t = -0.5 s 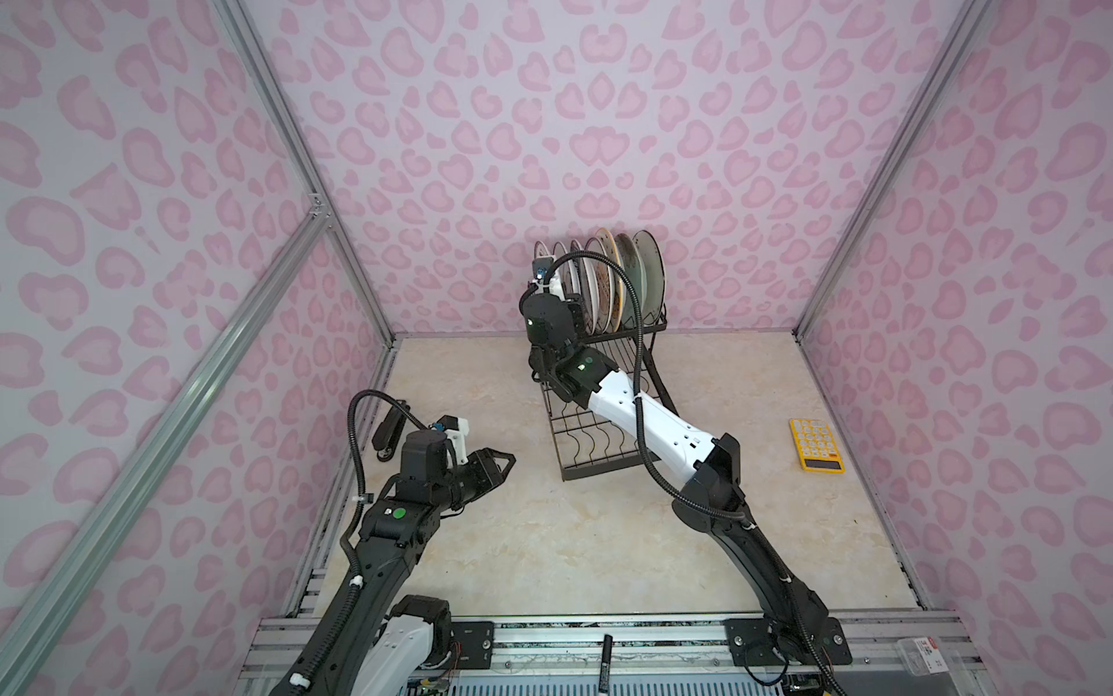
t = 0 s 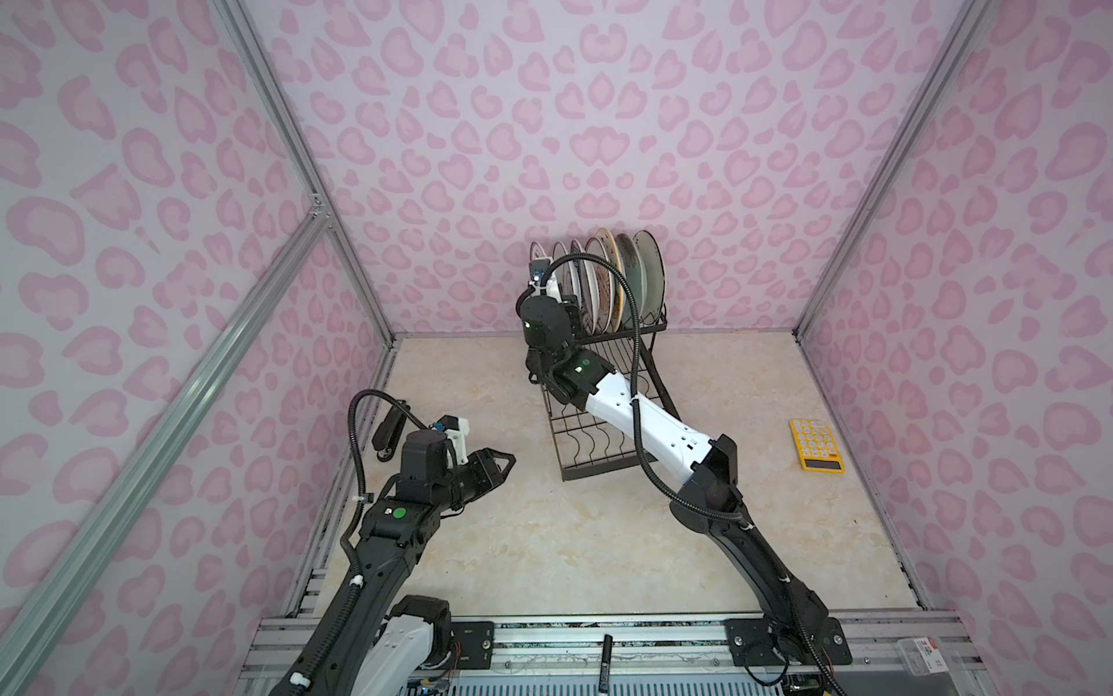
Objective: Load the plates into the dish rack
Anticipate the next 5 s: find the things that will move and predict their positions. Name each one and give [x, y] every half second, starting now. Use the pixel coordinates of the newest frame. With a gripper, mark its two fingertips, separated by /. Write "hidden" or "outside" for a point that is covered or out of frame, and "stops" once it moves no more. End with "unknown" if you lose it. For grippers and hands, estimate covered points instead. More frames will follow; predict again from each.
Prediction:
robot's left gripper: [500, 467]/[514, 458] [500, 467]/[514, 458] [501, 467]/[514, 458] [501, 467]/[514, 459] [500, 468]/[513, 459] [500, 468]/[514, 459] [500, 468]/[513, 459] [500, 468]/[513, 459] [499, 468]/[513, 459] [498, 467]/[512, 458] [484, 437]/[504, 427]
robot's right gripper: [556, 286]/[557, 285] [555, 290]/[556, 290] [556, 292]/[557, 292] [559, 291]/[560, 291] [557, 292]/[558, 292] [555, 291]/[559, 291] [552, 289]/[556, 289] [553, 286]/[557, 286] [546, 284]/[556, 283] [553, 267]/[566, 265] [660, 291]/[684, 290]

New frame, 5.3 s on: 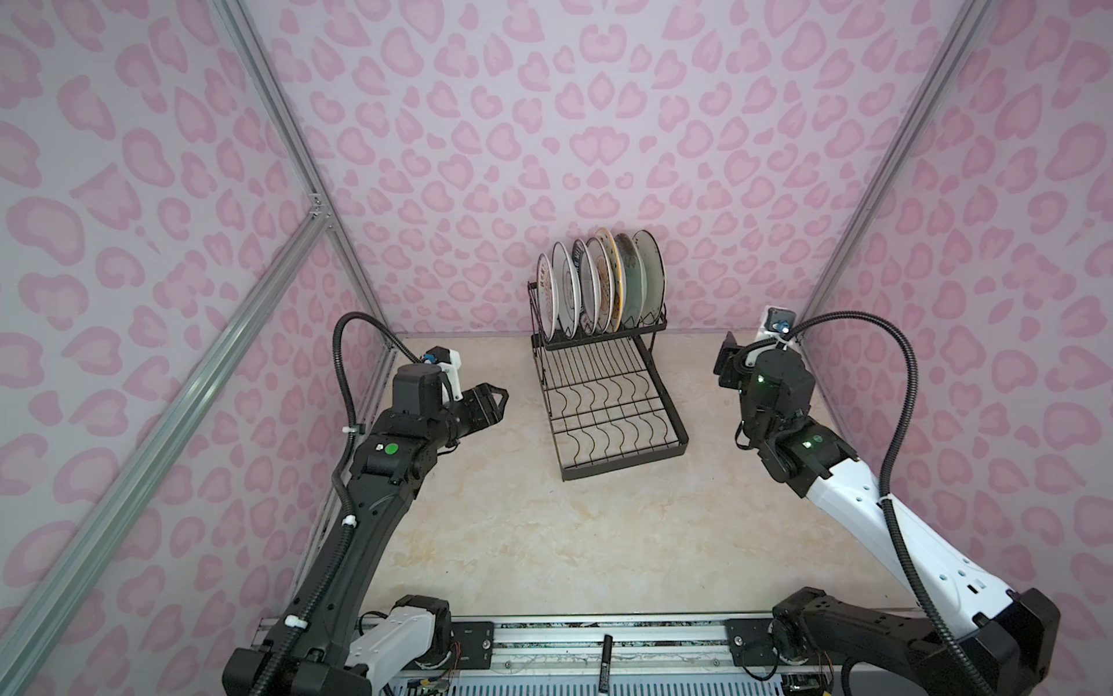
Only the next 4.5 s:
robot's left gripper: [483, 403]/[507, 393] [480, 371]/[517, 357] [444, 386]/[489, 377] [418, 420]/[465, 414] [415, 426]/[459, 419] [418, 428]/[459, 420] [423, 431]/[464, 425] stops
robot's right gripper: [729, 334]/[771, 341] [789, 359]/[844, 377] [792, 381]/[842, 398] [780, 401]/[824, 418] [776, 407]/[820, 423] [776, 413]/[820, 430] [757, 428]/[799, 441] [745, 422]/[790, 432] [746, 422]/[791, 432] [737, 419]/[781, 425]

